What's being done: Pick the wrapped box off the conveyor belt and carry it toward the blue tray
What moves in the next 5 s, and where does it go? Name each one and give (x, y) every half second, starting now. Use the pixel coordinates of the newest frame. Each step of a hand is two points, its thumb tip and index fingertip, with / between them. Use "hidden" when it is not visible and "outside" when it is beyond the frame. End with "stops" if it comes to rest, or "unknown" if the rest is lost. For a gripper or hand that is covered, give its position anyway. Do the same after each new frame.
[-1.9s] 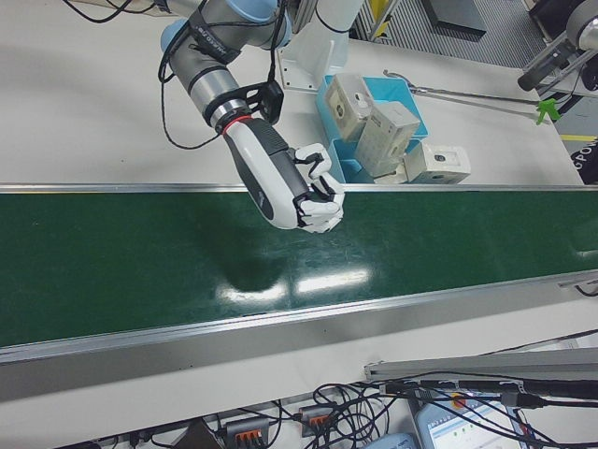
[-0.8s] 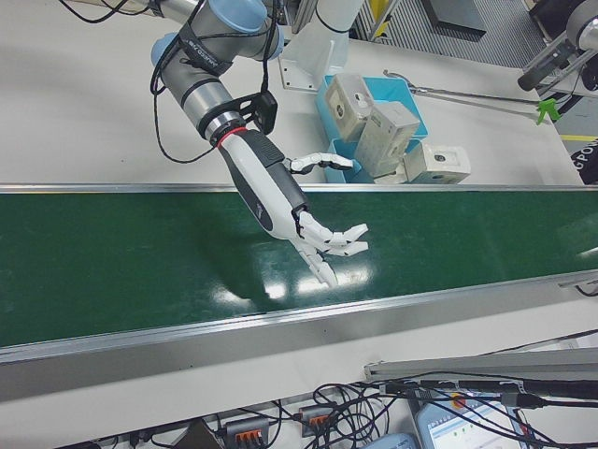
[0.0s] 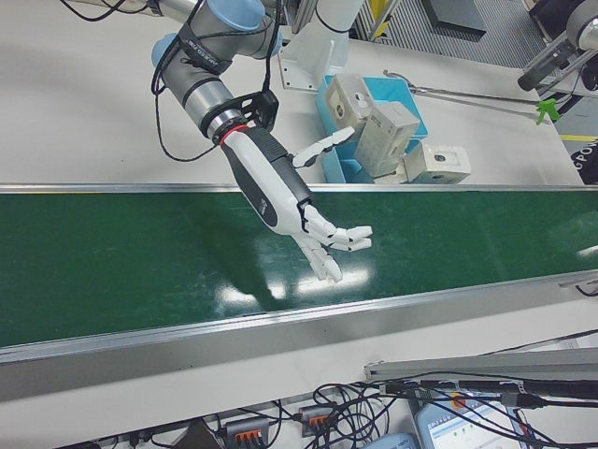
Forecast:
large wrapped white box: hidden (596, 214) (596, 216) (596, 216) (596, 215) (596, 214) (593, 214) (589, 213) (584, 212) (579, 212) (572, 212)
wrapped cream box with round hole: (350, 107) (350, 107) (350, 107) (350, 107) (350, 107) (352, 108) (377, 128) (387, 135) (390, 135) (398, 137) (406, 139)
wrapped white printed box: (386, 138) (386, 138) (386, 138) (386, 138) (386, 138) (387, 139) (403, 159) (408, 166) stops
metal reacher with green handle: (474, 96) (474, 96) (474, 96) (466, 94) (454, 89) (443, 86) (470, 97) (476, 97) (470, 91) (494, 115) (522, 142)
white five-fingered robot hand: (354, 130)/(372, 230) (349, 141)/(370, 226) (340, 150)/(362, 220) (337, 153)/(358, 217) (338, 153)/(358, 216) (339, 152)/(357, 214) (338, 152)/(356, 214) (339, 152)/(356, 212) (339, 152)/(356, 211) (341, 151)/(359, 209) (344, 151)/(362, 207)
human hand: outside outside (554, 115)/(553, 105) (549, 112)/(546, 103) (541, 107)/(534, 99) (534, 102)/(523, 96) (552, 104)/(539, 98) (556, 103)/(543, 98) (553, 100)/(541, 97) (564, 111)/(555, 113) (577, 123)/(570, 132)

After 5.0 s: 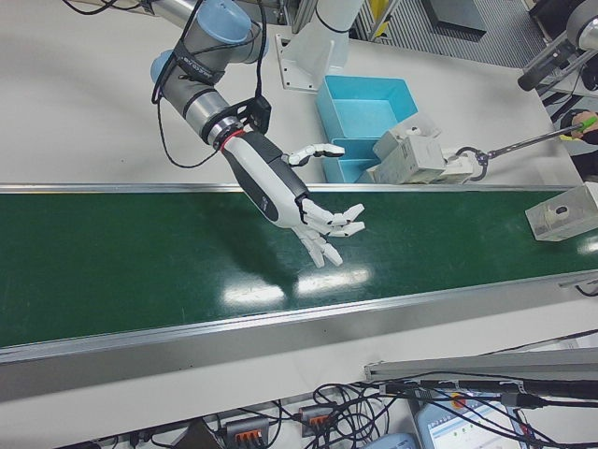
large wrapped white box: (572, 212) (564, 212) (557, 213) (549, 213) (540, 213) (532, 213) (522, 213) (512, 214) (503, 214) (493, 214) (483, 215)
wrapped cream box with round hole: (406, 139) (406, 139) (406, 139) (405, 139) (405, 139) (416, 135) (478, 126) (515, 117) (527, 109) stops
wrapped white printed box: (408, 166) (408, 166) (407, 165) (404, 165) (401, 165) (411, 165) (469, 163) (506, 158) (522, 152) stops
wrapped cream box with round hole: (439, 166) (441, 164) (440, 163) (437, 163) (433, 163) (450, 165) (513, 160) (553, 156) (569, 156) stops
blue plastic tray: (371, 114) (371, 114) (371, 114) (371, 114) (371, 114) (371, 114) (371, 114) (371, 114) (371, 114) (372, 117) (378, 143)
blue plastic tray: (377, 172) (377, 172) (377, 172) (377, 172) (377, 172) (399, 172) (470, 167) (511, 161) (525, 158) stops
metal reacher with green handle: (525, 144) (519, 141) (515, 139) (512, 138) (510, 137) (517, 137) (557, 126) (573, 101) (570, 72) (498, 81) (482, 97)
white five-fingered robot hand: (344, 151)/(363, 207) (345, 151)/(363, 205) (346, 153)/(363, 204) (346, 158)/(363, 202) (346, 162)/(363, 200) (348, 163)/(358, 207) (356, 164)/(365, 222) (361, 169)/(373, 231) (363, 175)/(378, 234) (362, 170)/(377, 233) (363, 169)/(376, 232)
human hand: (578, 124)/(572, 134) (570, 125)/(566, 135) (567, 126)/(563, 136) (567, 126)/(563, 137) (567, 126)/(563, 138) (574, 122)/(571, 133) outside outside outside (566, 93)/(564, 82) (572, 100)/(569, 90)

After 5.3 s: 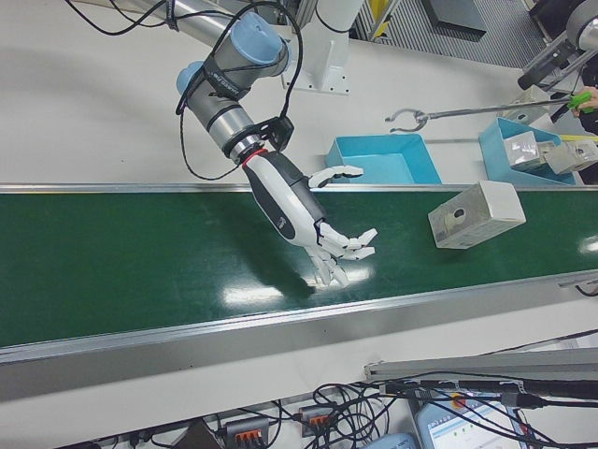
large wrapped white box: (477, 215) (465, 215) (453, 216) (442, 216) (430, 216) (418, 217) (405, 217) (392, 218) (378, 217) (366, 215) (360, 210)
wrapped white printed box: (523, 152) (532, 157) (542, 162) (550, 168) (537, 170) (524, 172) (517, 173) stops
wrapped cream box with round hole: (571, 156) (574, 161) (578, 166) (581, 170) (567, 166) (554, 163) (549, 163) (556, 168) stops
blue plastic tray: (527, 157) (534, 153) (541, 148) (548, 143) (547, 123) (547, 102) (538, 98) (518, 114) (508, 123) (507, 122) (503, 121)
metal reacher with green handle: (490, 109) (480, 101) (471, 92) (462, 83) (462, 83) (462, 83) (462, 83) (462, 83) (476, 79) (503, 79) (530, 94)
white five-fingered robot hand: (363, 171)/(376, 231) (363, 171)/(376, 232) (363, 171)/(376, 232) (362, 171)/(376, 233) (360, 174)/(372, 235) (357, 176)/(369, 237) (356, 178)/(367, 239) (357, 178)/(368, 239) (358, 178)/(370, 238) (357, 177)/(371, 235) (347, 175)/(369, 228)
human hand: (577, 107)/(573, 97) (577, 111)/(577, 102) (577, 115)/(582, 107) (577, 118)/(586, 111) (583, 106)/(588, 108) (589, 94)/(590, 105) (584, 89)/(585, 99) (567, 90)/(572, 89) (559, 96)/(560, 90) (562, 104)/(551, 99) outside

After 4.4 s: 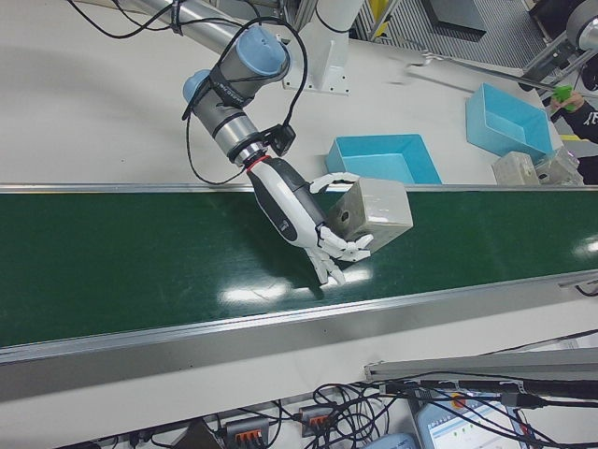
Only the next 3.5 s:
large wrapped white box: (368, 216) (362, 212) (356, 207) (375, 175) (410, 126) (421, 104) (404, 130) (380, 170)
blue plastic tray: (508, 123) (504, 121) (500, 120) (469, 116) (421, 111) (401, 116) (393, 119) (383, 118)
metal reacher with green handle: (495, 74) (522, 90) (549, 105) (536, 111) (499, 111) (482, 117) (471, 119) (460, 116)
white five-fingered robot hand: (360, 178)/(372, 237) (350, 176)/(370, 230) (340, 174)/(368, 223) (359, 143)/(392, 191) (396, 95)/(432, 145) (414, 74)/(444, 117) (427, 74)/(458, 115) (444, 78)/(478, 120)
human hand: (562, 104)/(551, 99) outside outside outside (572, 120)/(556, 119) (574, 126)/(556, 128) (566, 127)/(548, 130) (554, 123)/(536, 125)

